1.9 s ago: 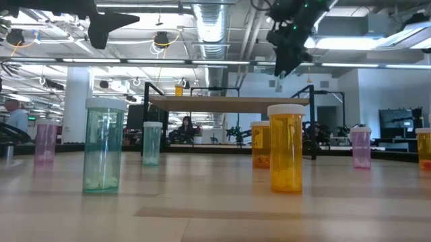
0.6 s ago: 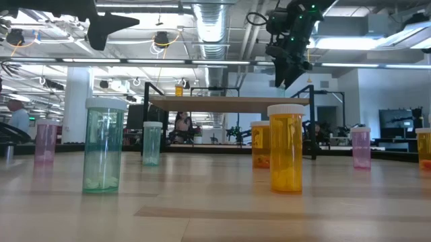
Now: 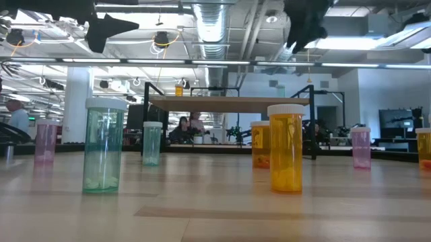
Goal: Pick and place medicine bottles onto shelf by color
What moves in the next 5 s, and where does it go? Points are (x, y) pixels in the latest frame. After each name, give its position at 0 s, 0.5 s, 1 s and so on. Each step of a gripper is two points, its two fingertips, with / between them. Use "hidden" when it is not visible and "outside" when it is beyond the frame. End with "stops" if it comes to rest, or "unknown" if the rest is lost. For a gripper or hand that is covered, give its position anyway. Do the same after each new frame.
robot's left gripper: (138, 26)/(137, 6) (138, 28)/(137, 8) (143, 35)/(143, 17) (146, 17)/outside stops
robot's right gripper: (287, 47)/(293, 52) (309, 16)/(309, 27) (348, 42)/(340, 52) (358, 82)/(351, 87) (362, 92)/(354, 97) (357, 91)/(349, 96) (350, 91)/(344, 97) (353, 114)/(346, 116) (359, 124)/(351, 127) (357, 129)/(350, 130) (360, 133)/(353, 135)

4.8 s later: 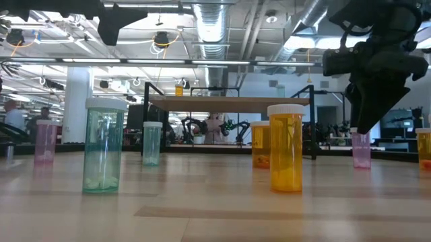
pink pill bottle: (361, 148) (361, 148) (361, 148) (361, 148) (361, 148) (361, 148) (361, 145) (349, 126) (321, 97) (290, 66) (286, 66)
robot's right gripper: (359, 133)/(352, 135) (360, 133)/(354, 135) (359, 134)/(356, 135) (360, 134)/(356, 135) (360, 134)/(356, 135) (362, 134)/(357, 135) (362, 133)/(357, 135) (347, 110)/(342, 114) (321, 82)/(318, 87) (287, 49)/(287, 54) (283, 55)/(286, 58)

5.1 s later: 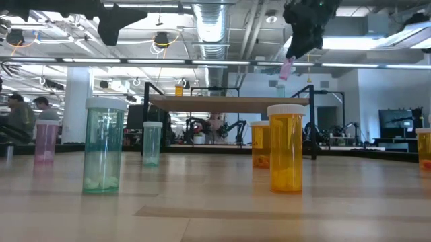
pink pill bottle: (287, 68) (287, 76) (286, 87) (287, 88) (287, 89) stops
robot's right gripper: (286, 58)/(289, 62) (284, 66)/(287, 69) (284, 78)/(287, 81) (286, 80)/(289, 82) (285, 80)/(289, 82) (284, 79)/(288, 82) (282, 92)/(286, 94) (283, 84)/(287, 87) (282, 84)/(287, 87) (282, 84)/(288, 87) (284, 71)/(289, 75)

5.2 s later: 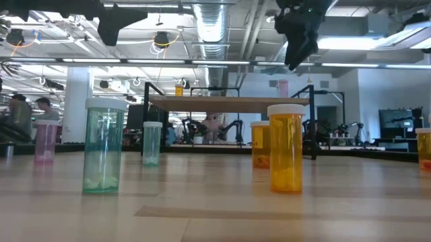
robot's left gripper: (147, 15)/outside (147, 15)/outside (147, 16)/outside (143, 4)/outside (106, 58)/(98, 41) (90, 65)/(81, 49) (80, 79)/(70, 67) (66, 95)/(57, 84) (58, 116)/(45, 111) (57, 127)/(42, 126) (51, 132)/(40, 132)
robot's right gripper: (285, 64)/(290, 70) (301, 32)/(304, 40) (316, 6)/(314, 21) outside/(317, 13) outside/(320, 8) outside/(320, 8) outside/(317, 4) stops

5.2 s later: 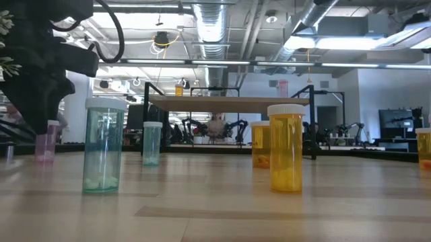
pink pill bottle: (46, 141) (55, 129) (113, 81) (157, 60) (172, 67) (169, 75) (174, 76) (174, 82) (174, 87) stops
robot's left gripper: (51, 132)/(44, 132) (58, 121)/(53, 119) (121, 62)/(119, 58) (156, 52)/(156, 49) (169, 64)/(169, 62) (166, 72)/(166, 71) (172, 72)/(172, 71) (171, 75)/(172, 73) (172, 85)/(172, 84) (173, 85)/(174, 83) (165, 78)/(167, 76)
robot's right gripper: outside/(317, 3) outside/(317, 3) outside/(316, 3) outside/(316, 3) outside/(306, 8) outside/(305, 7) outside/(304, 7) outside/(304, 6) outside/(306, 3) stops

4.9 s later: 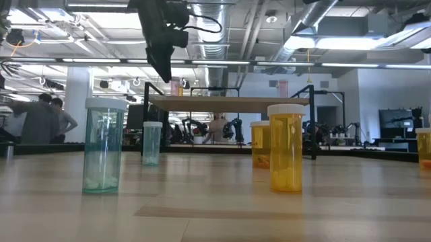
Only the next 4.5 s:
robot's left gripper: (166, 82)/(168, 79) (164, 51)/(165, 46) (158, 11)/outside (156, 11)/outside (158, 3)/outside (148, 5)/outside (137, 14)/(128, 2) (132, 15)/(123, 3) (131, 18)/(122, 7) (127, 15)/(118, 2)
robot's right gripper: outside/(305, 2) outside outside/(306, 13) (353, 57)/(343, 68) (402, 87)/(397, 92) (405, 89)/(402, 95) (415, 111)/(415, 115) (420, 109)/(420, 115) outside/(430, 130) (430, 128)/outside

